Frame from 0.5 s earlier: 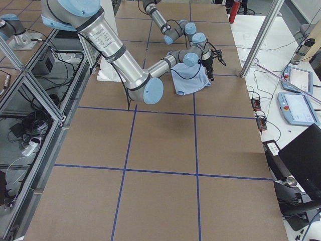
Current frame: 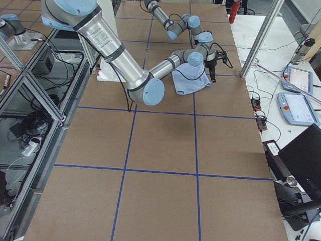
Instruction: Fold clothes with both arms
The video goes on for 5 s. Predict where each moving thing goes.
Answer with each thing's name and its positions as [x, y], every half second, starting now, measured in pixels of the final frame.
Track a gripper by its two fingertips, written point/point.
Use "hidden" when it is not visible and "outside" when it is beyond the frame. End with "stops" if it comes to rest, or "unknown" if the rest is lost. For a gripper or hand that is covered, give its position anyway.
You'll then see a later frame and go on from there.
robot's left gripper: [205, 39]/[204, 46] [202, 14]/[198, 20] outside/[193, 0] outside outside/[178, 1] outside/[176, 2] stops
robot's right gripper: [217, 80]/[220, 89] [214, 104]/[220, 116] [190, 134]/[194, 149] [161, 149]/[160, 166] [156, 150]/[155, 167] [155, 150]/[154, 167] [153, 155]/[151, 172] [153, 154]/[152, 172] [155, 154]/[153, 171] stops

